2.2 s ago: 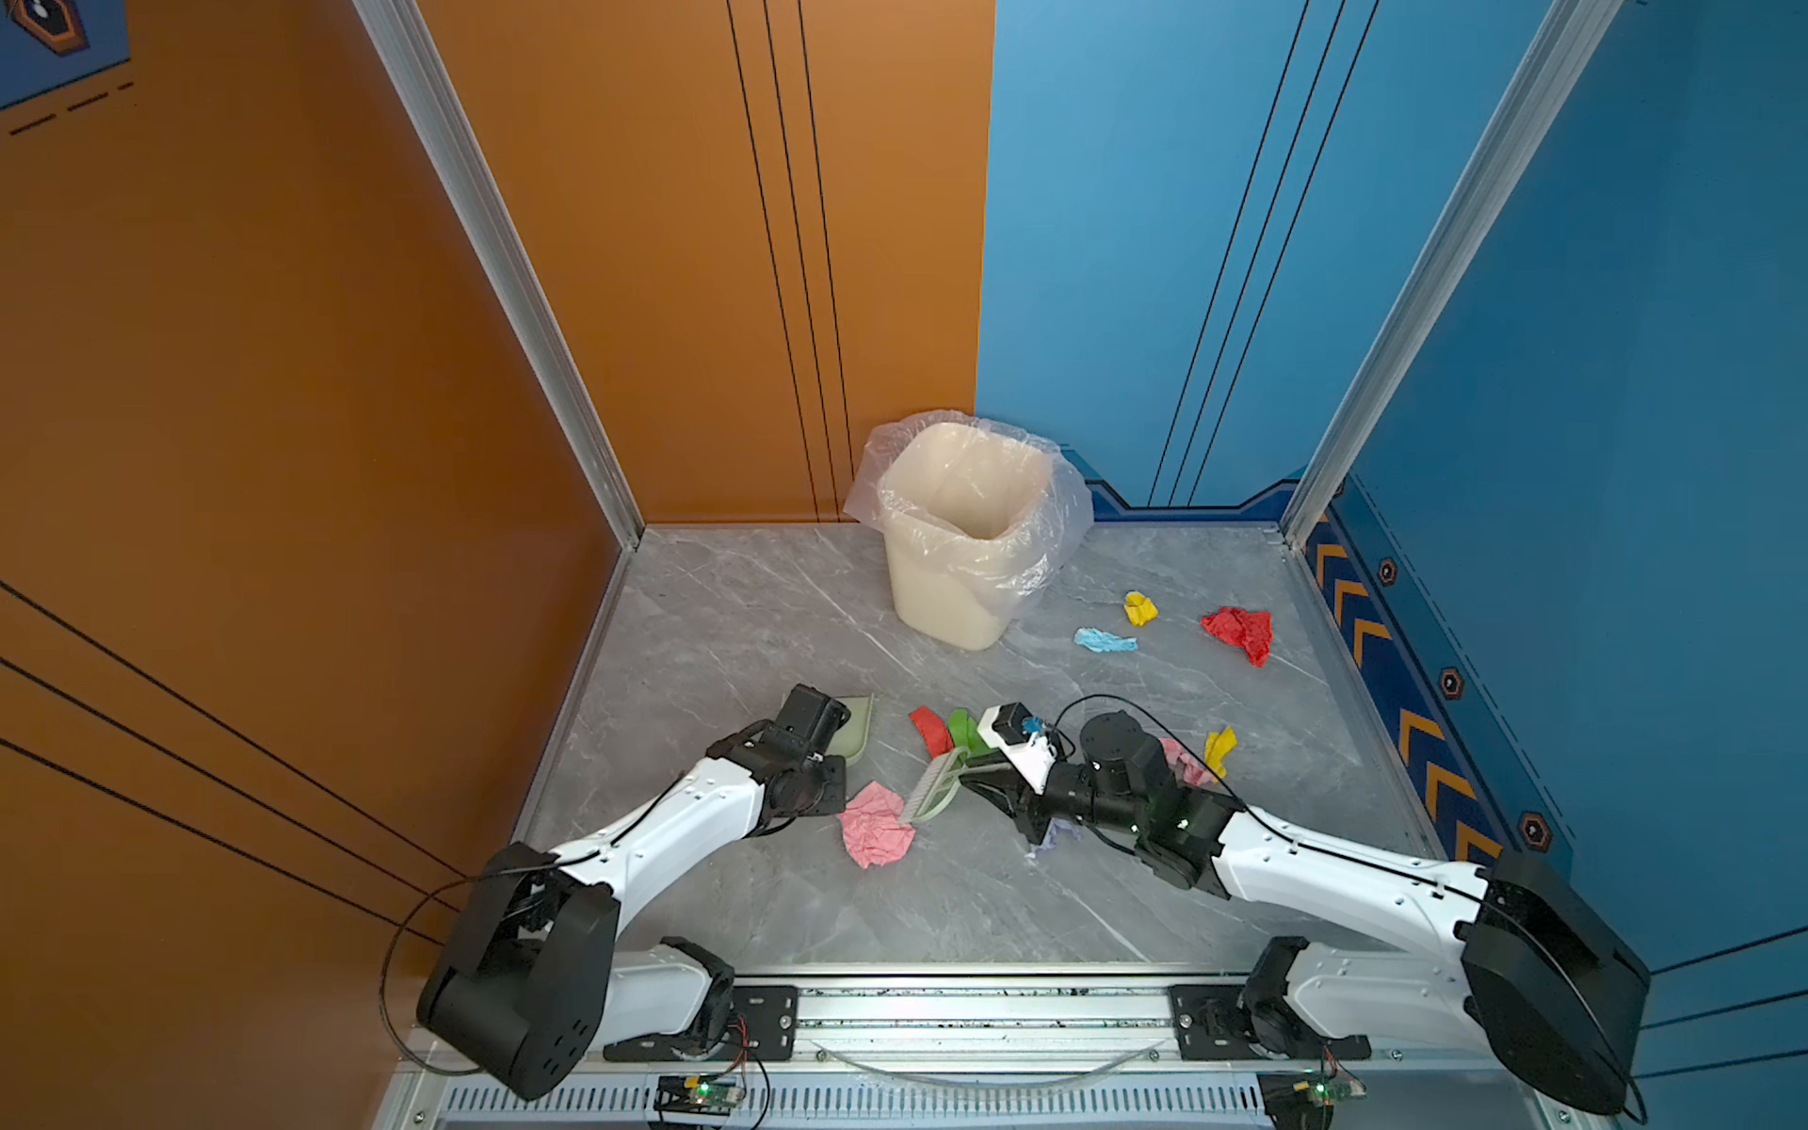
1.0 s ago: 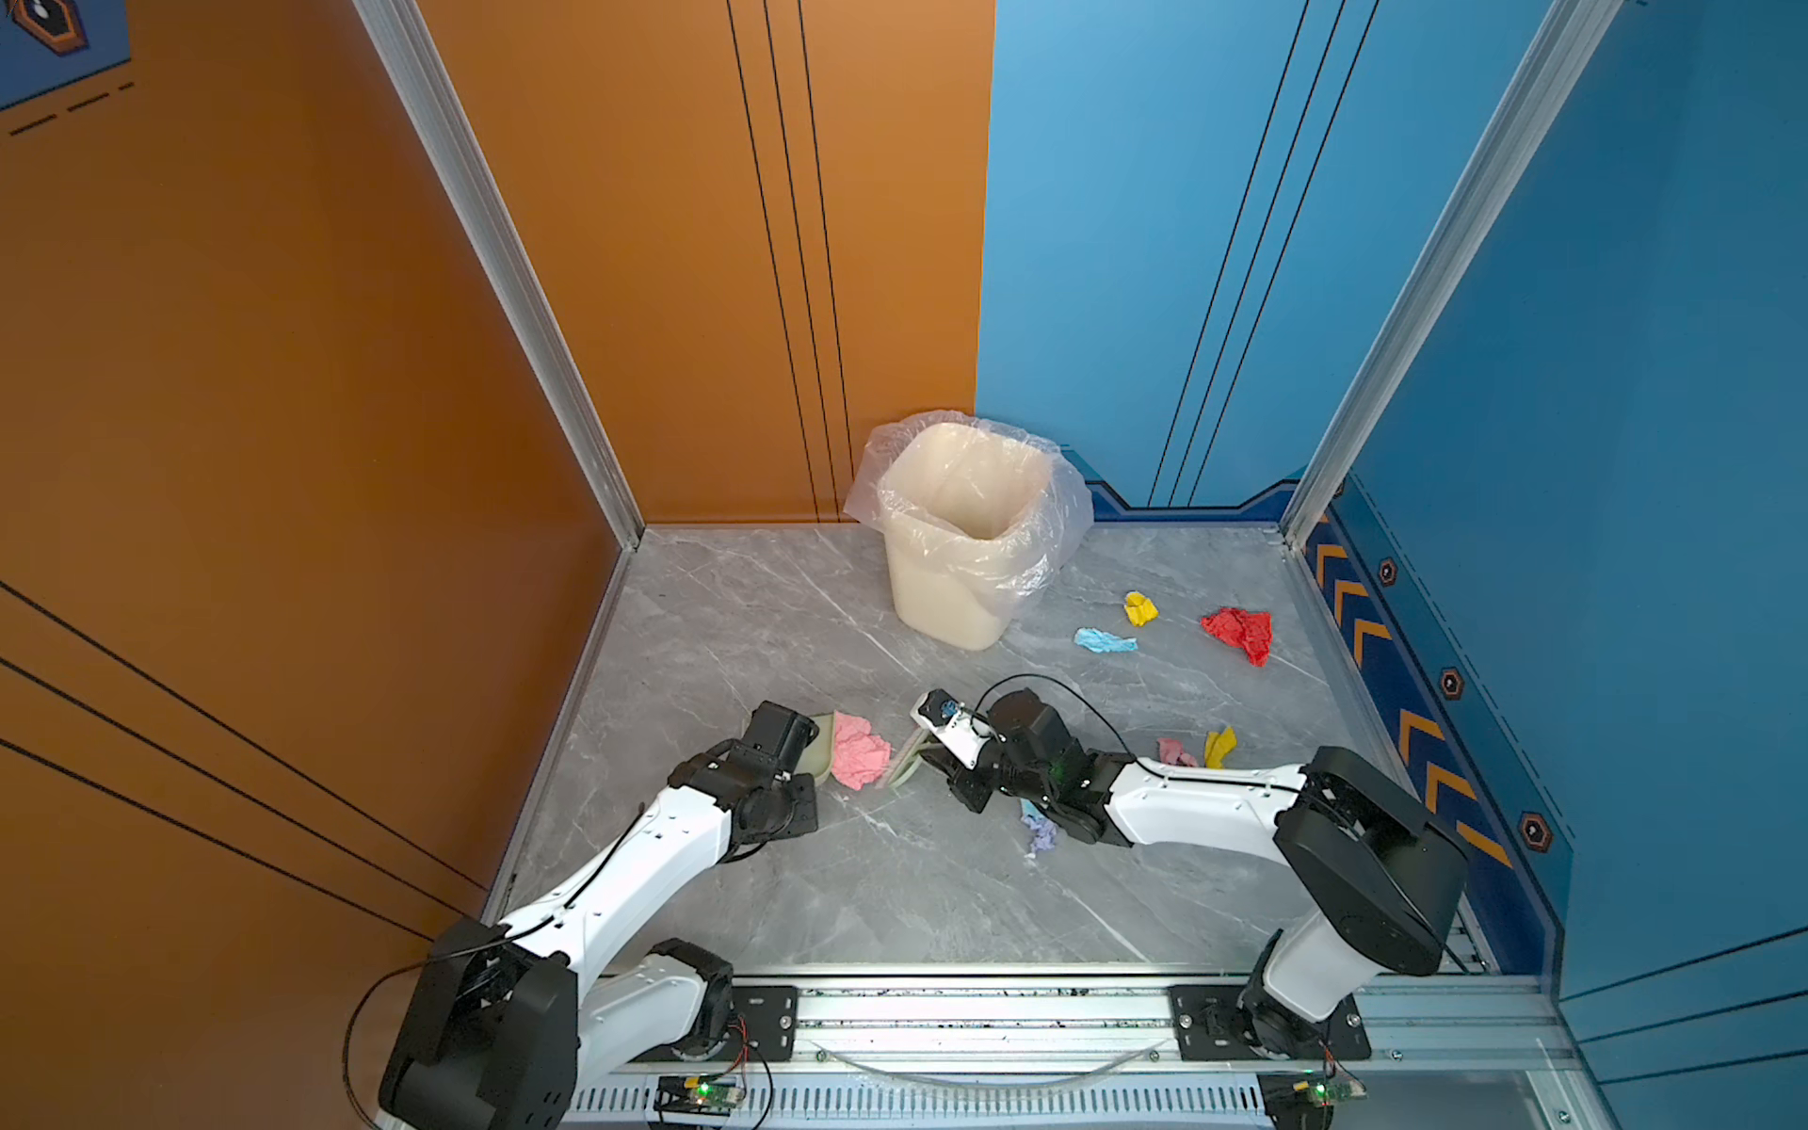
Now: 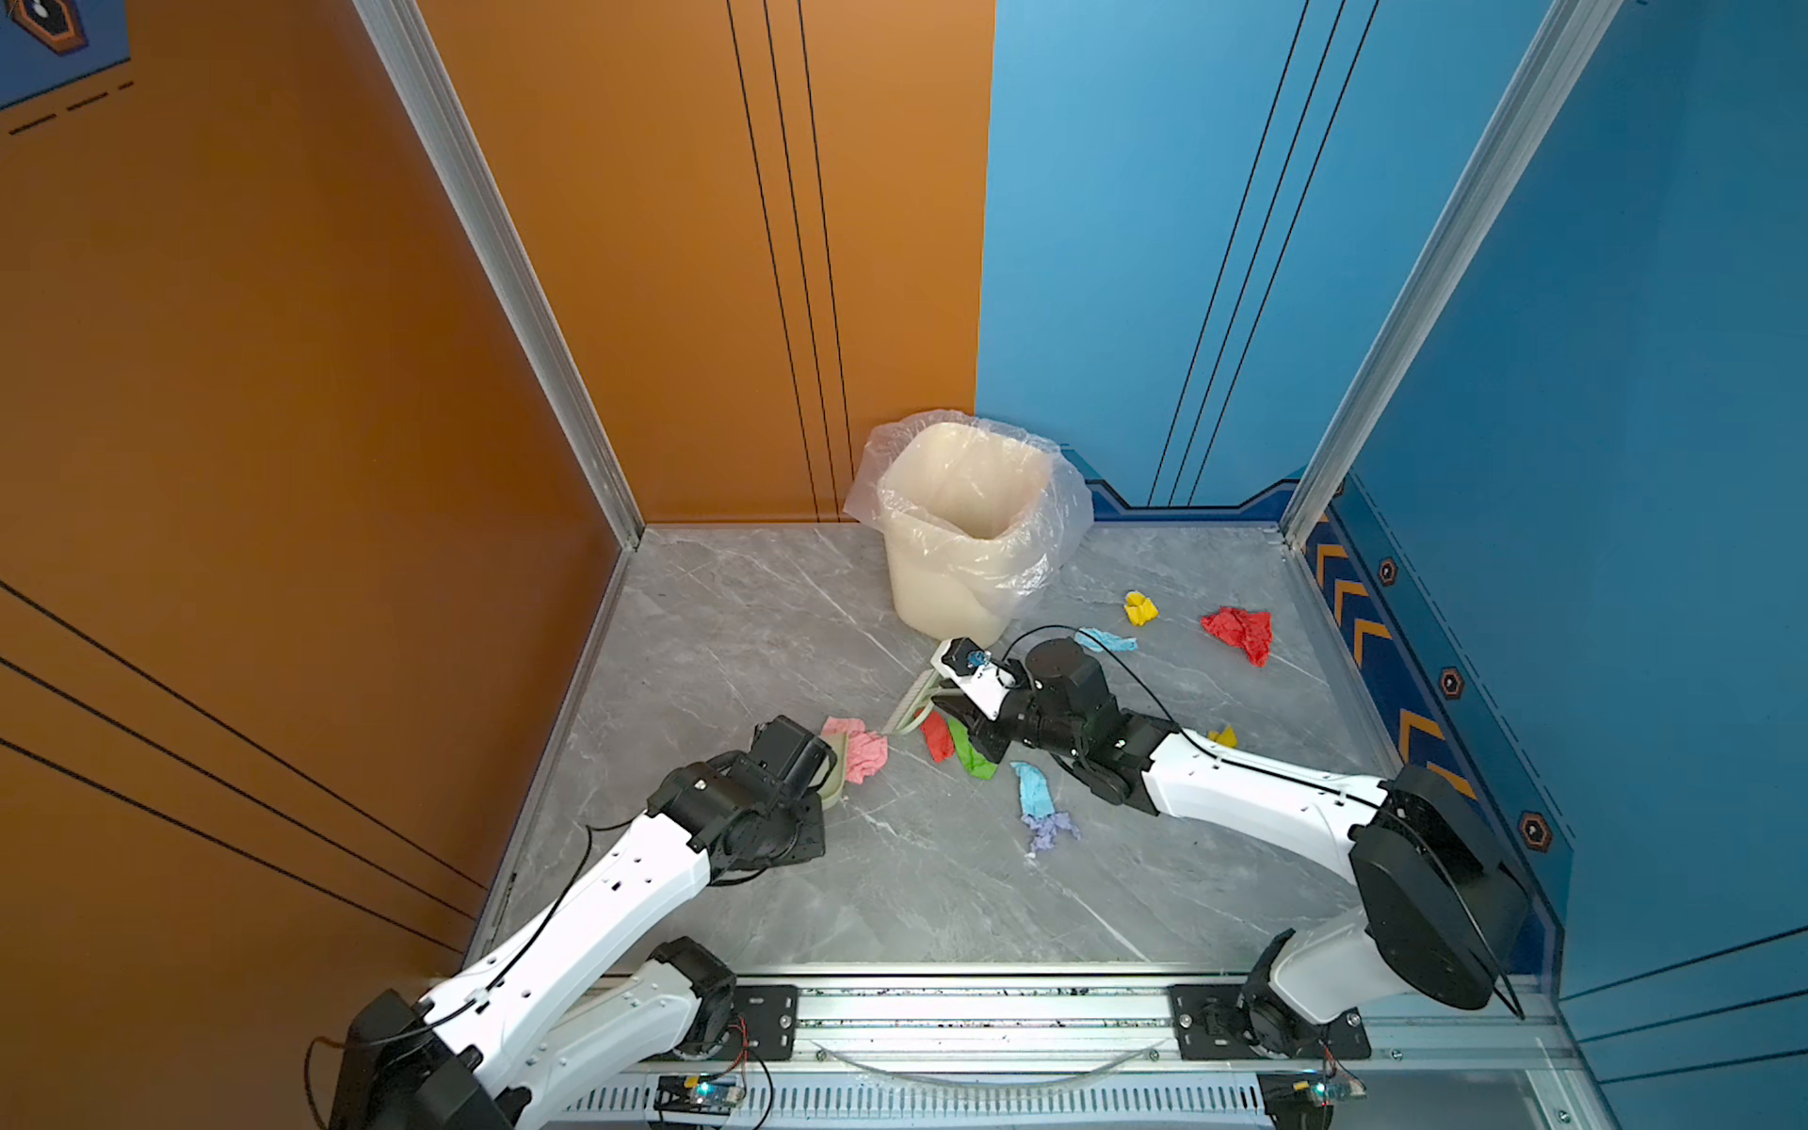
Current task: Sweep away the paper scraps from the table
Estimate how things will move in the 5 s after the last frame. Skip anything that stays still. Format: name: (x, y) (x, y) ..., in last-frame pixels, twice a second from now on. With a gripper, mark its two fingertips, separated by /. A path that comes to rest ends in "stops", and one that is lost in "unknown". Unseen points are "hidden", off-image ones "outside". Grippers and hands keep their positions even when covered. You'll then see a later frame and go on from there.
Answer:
pale green dustpan: (816, 768) (826, 792) (837, 812) (839, 817) (841, 818) (834, 812) (828, 804) (832, 790) stops
pale green hand brush: (927, 701) (914, 696) (901, 700) (891, 711) (895, 737) (891, 712) (886, 689) (868, 679) (871, 700) (877, 727) (890, 739)
large pink paper scrap: (853, 749) (853, 747) (854, 747) (856, 751) (852, 749) (842, 733) (833, 718) (836, 718) (837, 724) (842, 775) (843, 784)
robot's left gripper: (789, 840)/(805, 837) (798, 869)/(814, 866) (804, 883)/(819, 882) (809, 883)/(824, 882) (812, 886)/(827, 885) (814, 890)/(829, 889) (802, 864)/(817, 862) (806, 859)/(821, 858) stops
robot's right gripper: (935, 698)/(942, 687) (926, 684)/(934, 674) (903, 696)/(911, 685) (894, 705)/(901, 693) (902, 730)/(908, 718) (886, 711)/(892, 699) (890, 683)/(897, 672) (866, 661)/(874, 652) (875, 696)/(883, 687) (876, 739)/(882, 728) (892, 738)/(897, 728)

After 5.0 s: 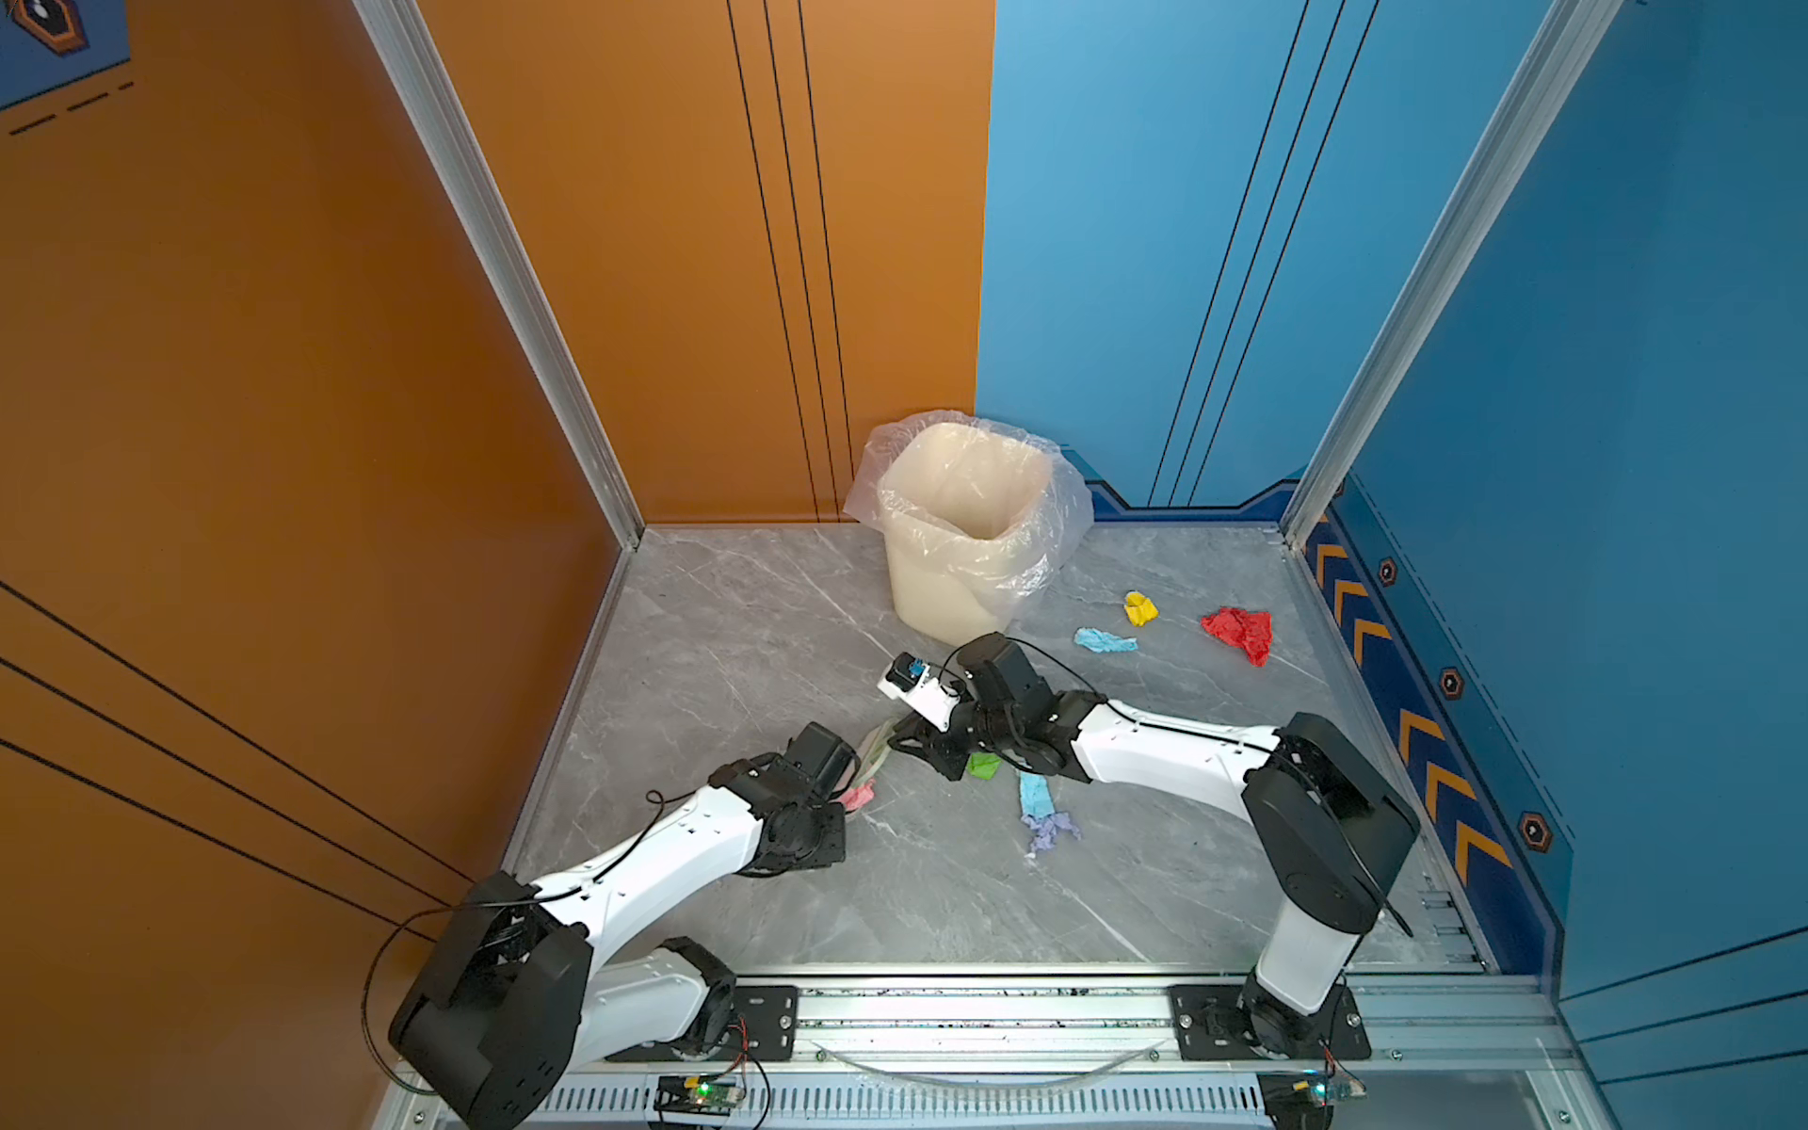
pale green dustpan: (831, 780) (842, 719) (853, 659) (861, 601) (859, 548) (869, 493) (881, 460) (891, 442) (893, 440) (903, 427) (916, 411)
pale green hand brush: (887, 740) (933, 716) (980, 692) (1022, 675) (1040, 676) (1047, 676) (1053, 682) stops
large pink paper scrap: (842, 788) (854, 725) (866, 661) (875, 601) (873, 548) (883, 495) (895, 462) (902, 442) (908, 442) hidden hidden
robot's left gripper: (810, 850)/(824, 848) (813, 831)/(827, 829) (826, 753)/(840, 752) (832, 666)/(848, 667) (833, 608)/(849, 609) (835, 560)/(850, 561) (863, 508)/(878, 510) (863, 495)/(878, 497) (860, 490)/(875, 494) (869, 478)/(882, 485) (878, 471)/(889, 481)
robot's right gripper: (891, 742)/(896, 732) (916, 690)/(922, 680) (992, 659)/(1000, 648) (1044, 677)/(1052, 667) (1063, 675)/(1072, 666) (1069, 673)/(1078, 664) (1079, 685)/(1087, 677) stops

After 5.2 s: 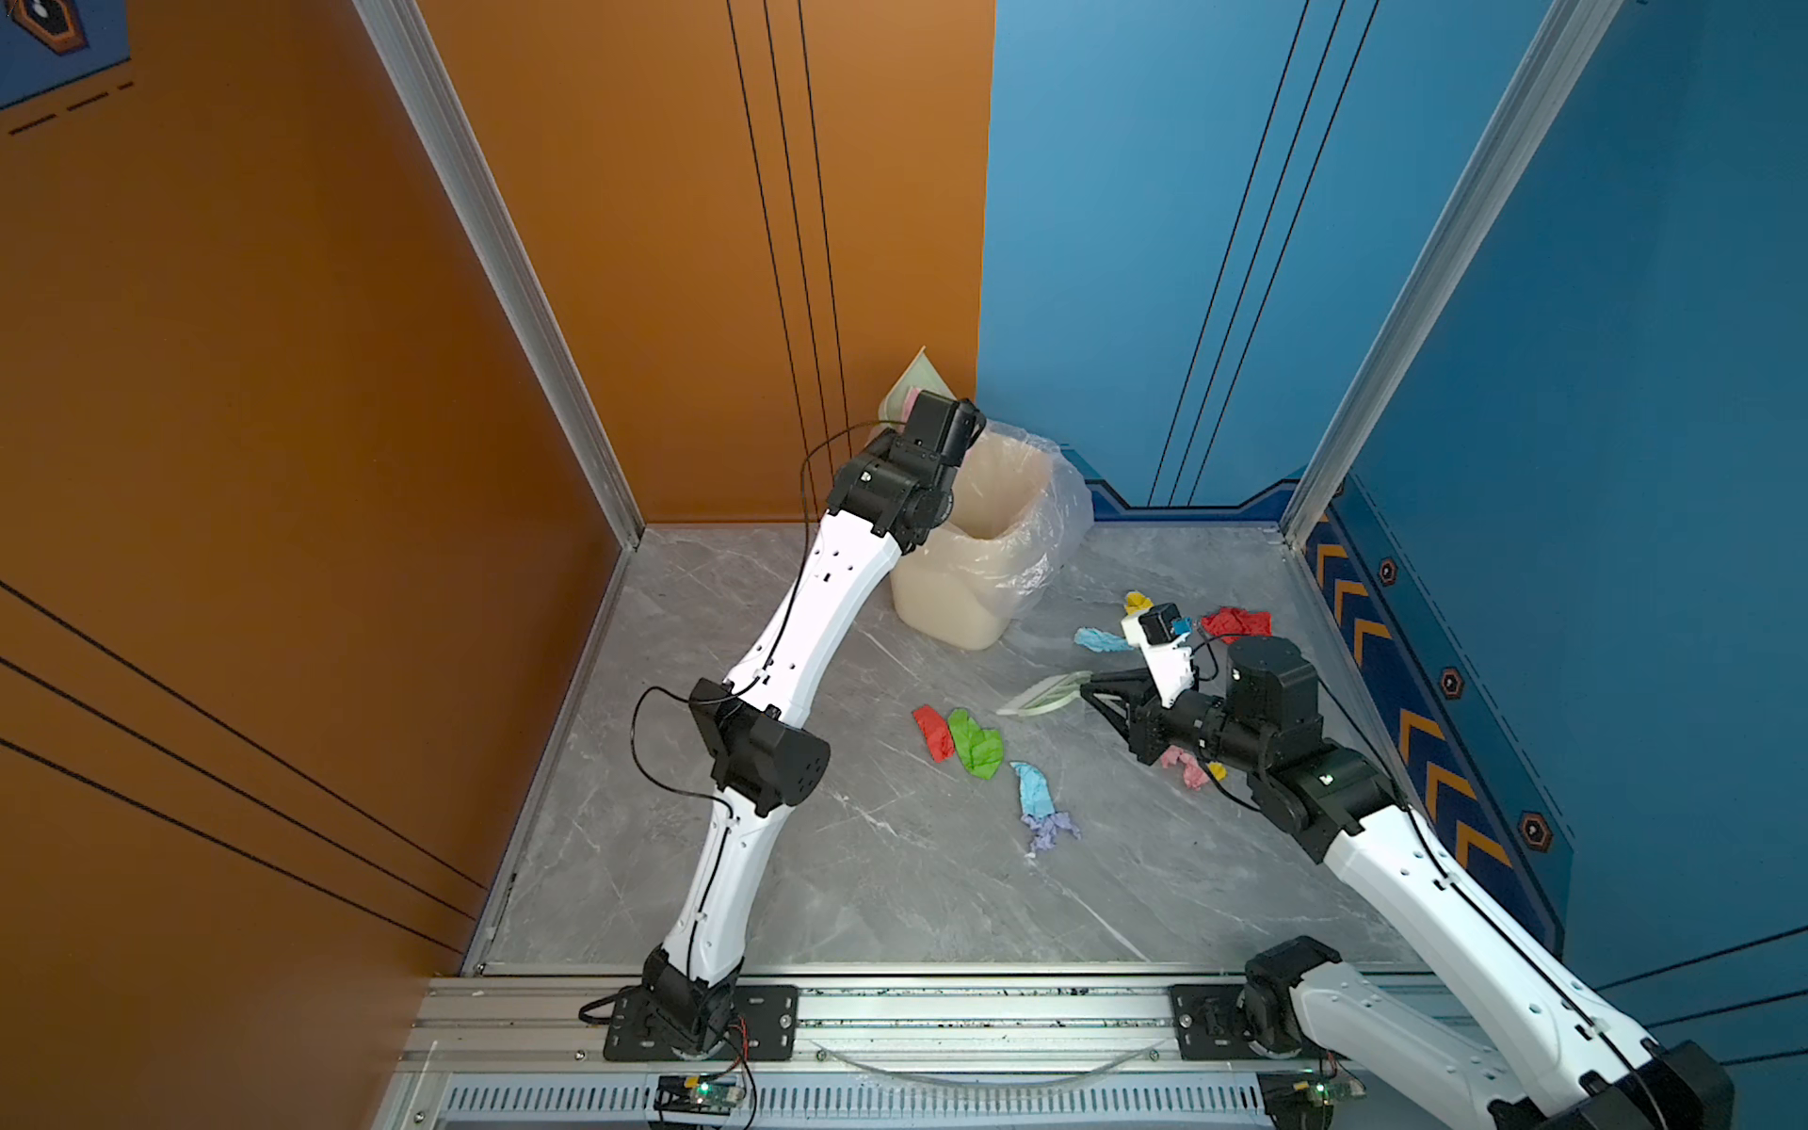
pale green dustpan: (921, 404) (937, 415) (950, 425) (956, 430) (959, 401) (948, 368) (893, 479) (839, 591) (843, 667) (862, 736) (877, 776)
pale green hand brush: (1062, 692) (1059, 689) (1057, 686) (1057, 687) (1057, 688) (1052, 685) (1021, 677) (989, 668) (993, 683) (1006, 704) (1017, 719)
robot's left gripper: (880, 460)/(890, 470) (896, 451)/(903, 463) (903, 453)/(907, 466) (905, 445)/(907, 459) (908, 433)/(909, 446) (879, 406)/(889, 419) (845, 516)/(858, 524) (814, 659)/(829, 661) (810, 754)/(825, 754) (828, 797)/(842, 799) (830, 834)/(844, 838)
robot's right gripper: (1083, 689)/(1092, 682) (1083, 689)/(1092, 682) (1079, 684)/(1088, 677) (1079, 686)/(1088, 679) (1080, 686)/(1089, 680) (1080, 685)/(1089, 678) (1058, 673)/(1067, 664) (1011, 667)/(1020, 659) (989, 678)/(998, 669) (1015, 708)/(1024, 698) (1030, 715)/(1038, 705)

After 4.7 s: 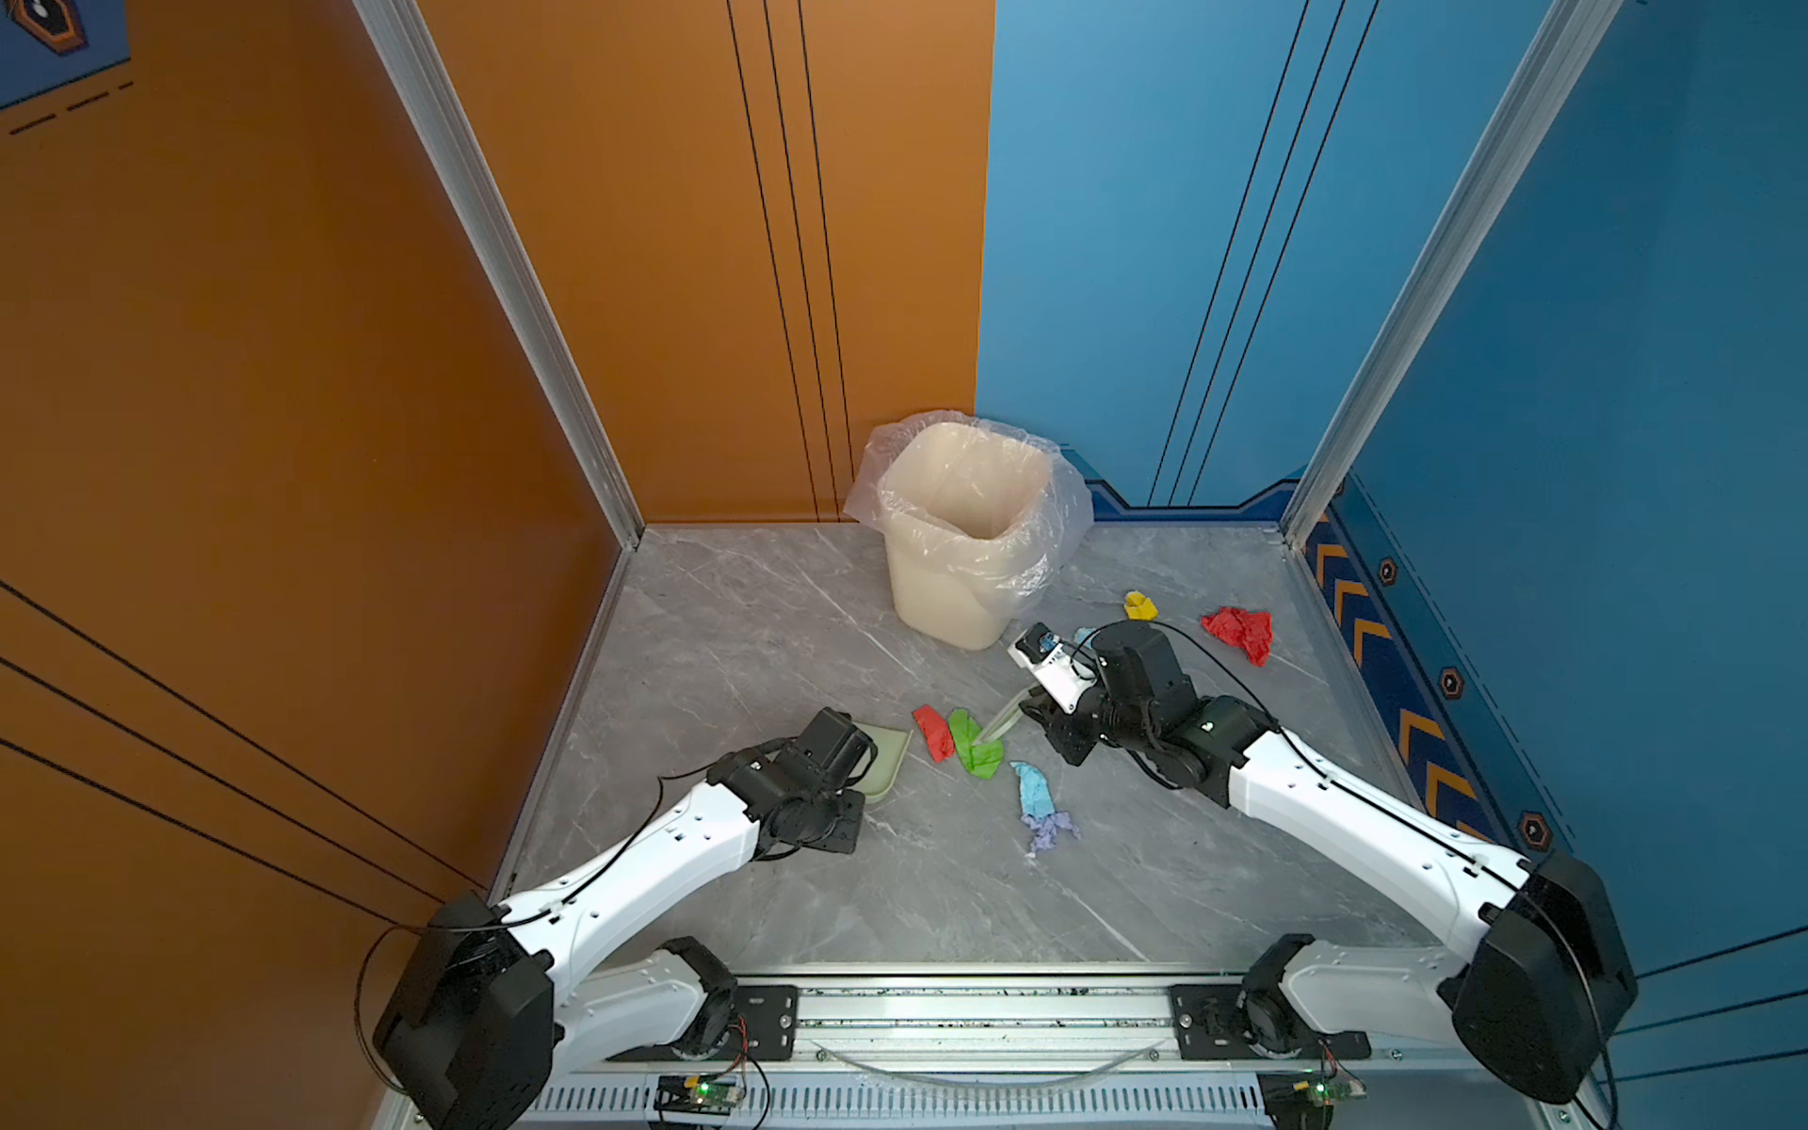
pale green dustpan: (870, 763) (882, 785) (904, 806) stops
pale green hand brush: (1011, 712) (1021, 724) (1027, 724) (1016, 727) (994, 737) (975, 735) (954, 711) (946, 715) (954, 743) (987, 737) (1013, 740)
small red paper scrap: (932, 732) (932, 732) (932, 732) (925, 731) (912, 729) (906, 723) (905, 723) (901, 726) (909, 778) (912, 799) (912, 799)
green paper scrap: (975, 743) (975, 743) (975, 743) (964, 746) (946, 751) (940, 755) (939, 757) (938, 757) (946, 781) stops
robot's left gripper: (828, 822)/(842, 824) (833, 838)/(847, 842) (848, 858)/(861, 863) (859, 868)/(872, 875) stops
robot's right gripper: (1024, 706)/(1032, 696) (1035, 719)/(1043, 709) (1040, 706)/(1049, 697) (1028, 705)/(1037, 696) (1002, 724)/(1011, 714) (995, 728)/(1002, 718) (965, 685)/(974, 677) (955, 708)/(963, 700) (965, 755)/(973, 745) (981, 724)/(989, 715) (1027, 729)/(1036, 720)

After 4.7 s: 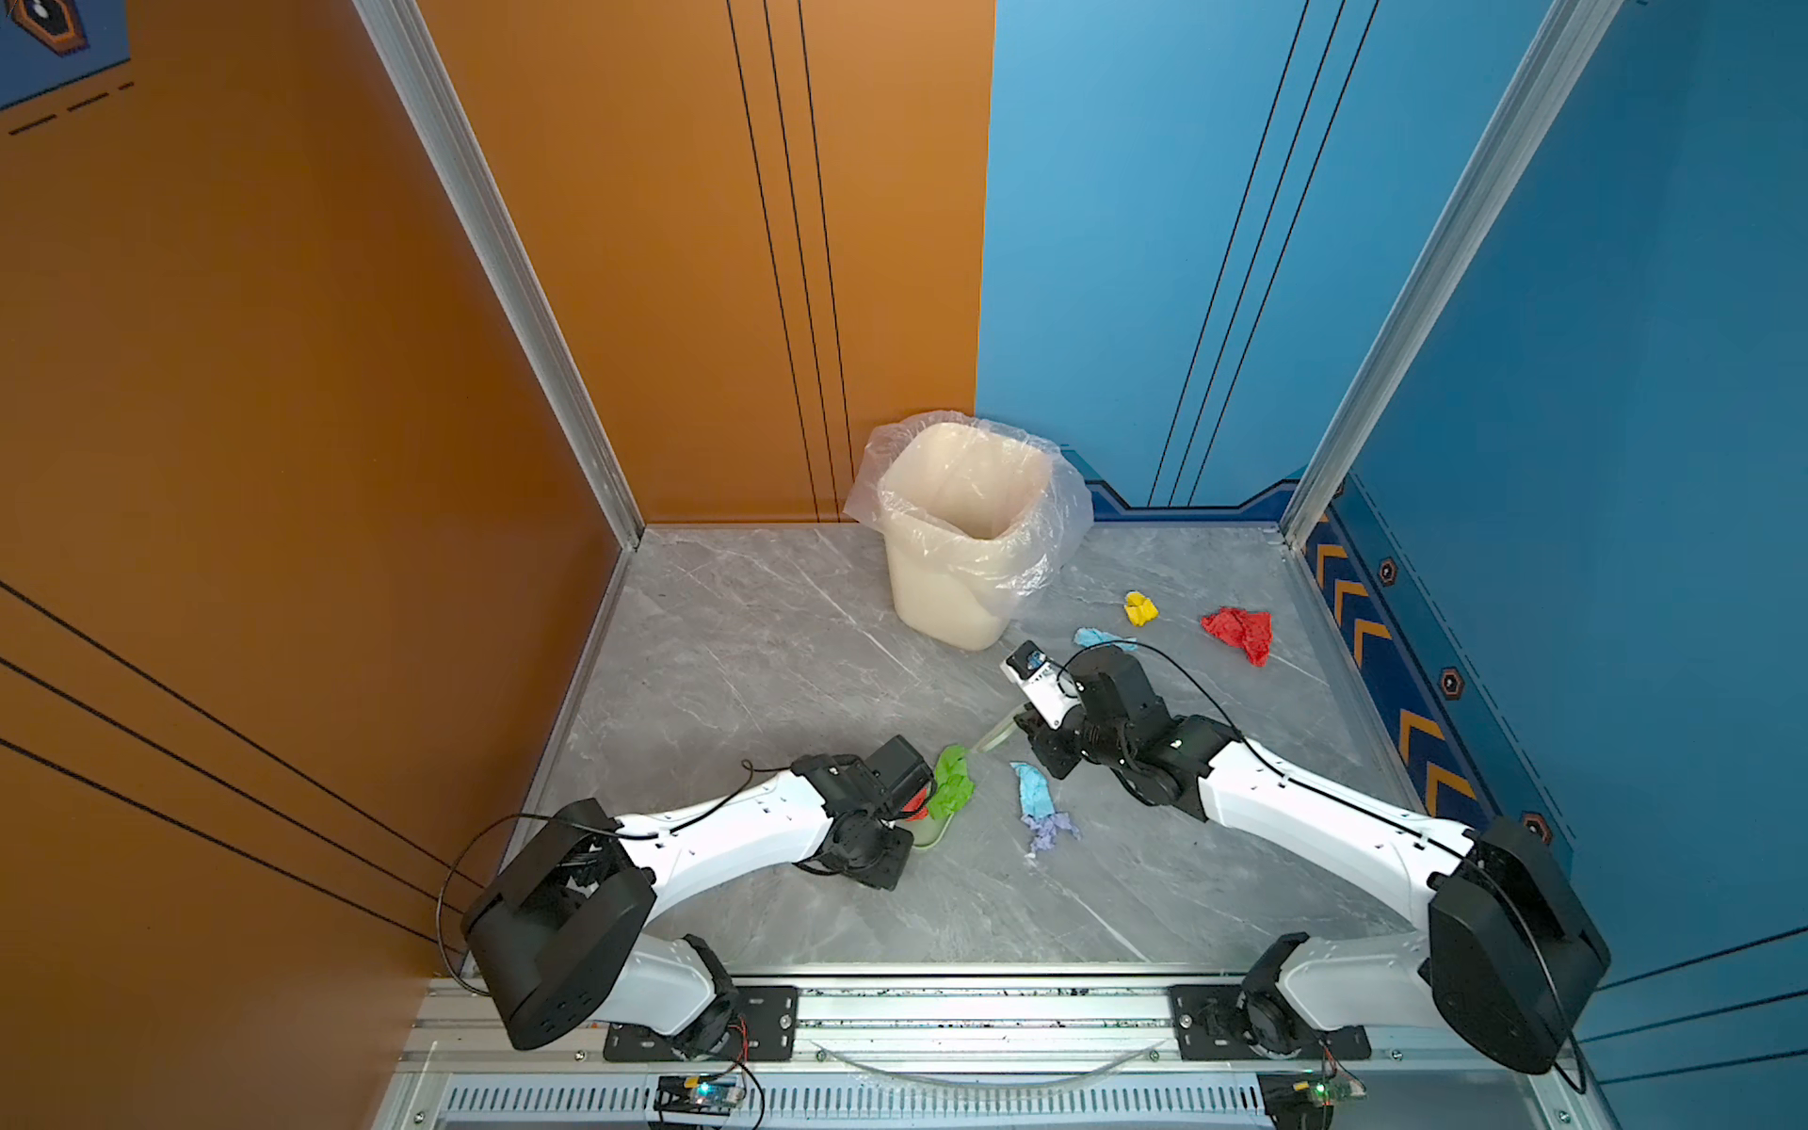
pale green dustpan: (915, 808) (915, 808) (916, 799) (917, 789) (918, 780) (919, 705) (898, 645) (898, 579) (922, 515) (941, 480) (935, 461)
pale green hand brush: (1006, 726) (1017, 749) (1021, 735) (1024, 722) (1028, 709) (1050, 698) (1054, 699) (1054, 699) (1054, 705) stops
small red paper scrap: (912, 799) (912, 799) hidden hidden hidden hidden hidden hidden hidden (927, 480) hidden
green paper scrap: (949, 783) (949, 783) (941, 783) (932, 783) (924, 783) (920, 706) (900, 650) (902, 583) (929, 516) (953, 482) (948, 465)
robot's left gripper: (871, 864)/(884, 870) (871, 864)/(885, 869) (872, 863)/(885, 869) (872, 860)/(885, 866) (864, 831)/(878, 837) (865, 759)/(879, 765) (840, 714)/(855, 721) (817, 654)/(833, 660) (869, 556)/(884, 561) (893, 539)/(907, 544) (880, 518)/(894, 524)
robot's right gripper: (1017, 720)/(1026, 711) (1022, 737)/(1030, 727) (990, 744)/(998, 734) (990, 747)/(997, 736) (1041, 707)/(1050, 697) (1070, 696)/(1079, 688) (1071, 697)/(1080, 690) (1069, 697)/(1078, 690) (1069, 703)/(1078, 695) stops

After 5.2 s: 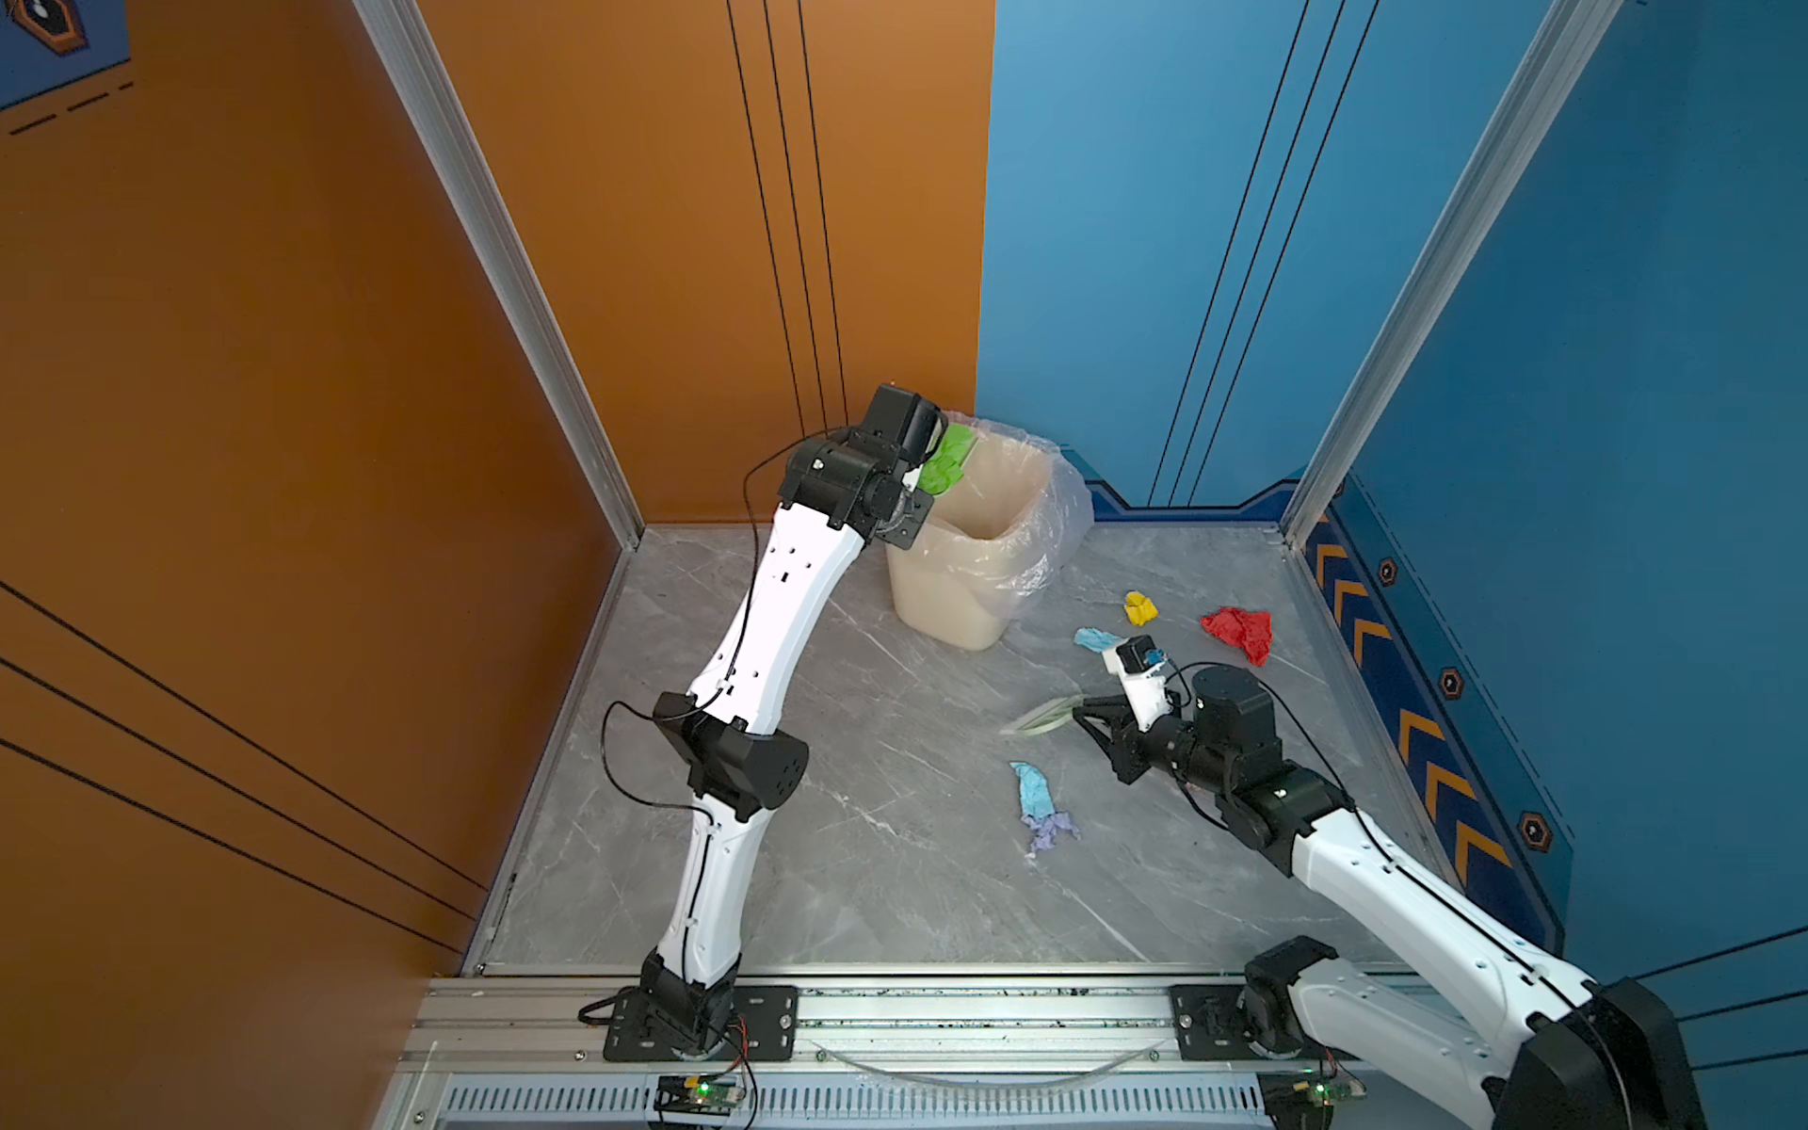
pale green dustpan: (932, 452) (924, 418) (937, 429) (950, 439) (958, 442) (964, 431) (962, 371) (958, 454) (932, 548) (915, 635) (910, 712)
pale green hand brush: (1057, 715) (1054, 718) (1054, 718) (1054, 718) (1054, 719) (1056, 716) (1059, 725) (1055, 756) (1061, 806) (1065, 840) (1057, 816)
robot's left gripper: (875, 503)/(889, 510) (876, 480)/(887, 490) (879, 461)/(886, 474) (893, 447)/(896, 461) (896, 446)/(895, 460) (900, 426)/(898, 440) (893, 395)/(897, 410) (892, 489)/(902, 503) (871, 604)/(884, 615) (860, 704)/(874, 713) (857, 777)/(870, 785)
robot's right gripper: (1075, 712)/(1084, 706) (1073, 714)/(1083, 708) (1073, 714)/(1082, 708) (1071, 710)/(1080, 704) (1070, 718)/(1079, 712) (1073, 718)/(1082, 712) (1078, 719)/(1088, 712) (1072, 739)/(1081, 733) (1078, 769)/(1088, 764) (1068, 814)/(1078, 810) (1055, 788)/(1066, 783)

